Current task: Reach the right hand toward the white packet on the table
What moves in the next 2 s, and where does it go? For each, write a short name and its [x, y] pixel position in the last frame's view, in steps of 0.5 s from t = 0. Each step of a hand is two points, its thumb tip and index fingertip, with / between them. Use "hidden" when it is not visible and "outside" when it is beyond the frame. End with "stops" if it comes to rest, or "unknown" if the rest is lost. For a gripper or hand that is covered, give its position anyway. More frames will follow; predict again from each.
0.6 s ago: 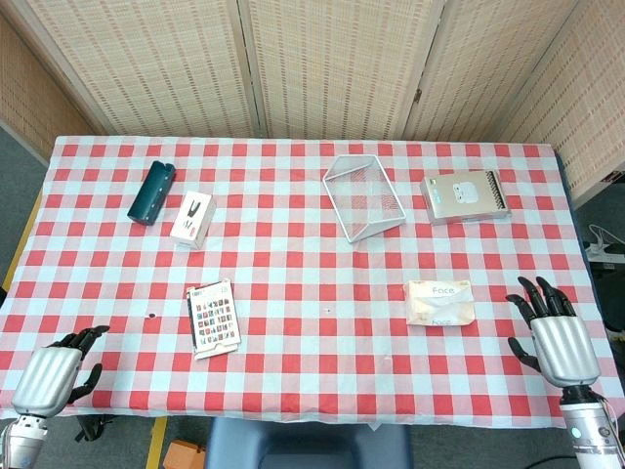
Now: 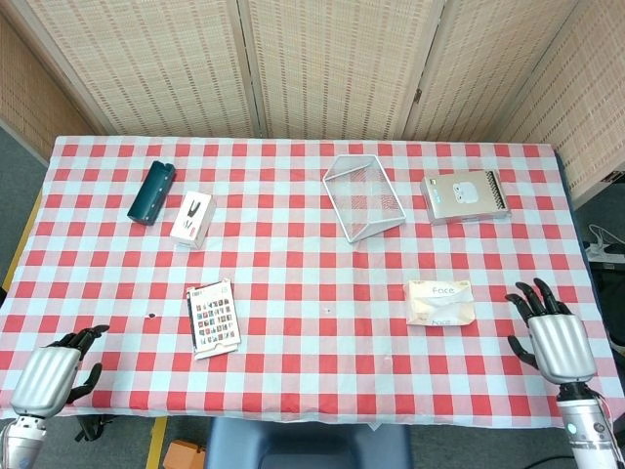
white facial tissue: [443, 300] [443, 300] [443, 300] [445, 297] [449, 285]
right robot hand: [510, 336]/[506, 296] [485, 318]/[482, 286] [462, 308]/[460, 288] [461, 295]/[460, 285] [461, 279]/[460, 271]

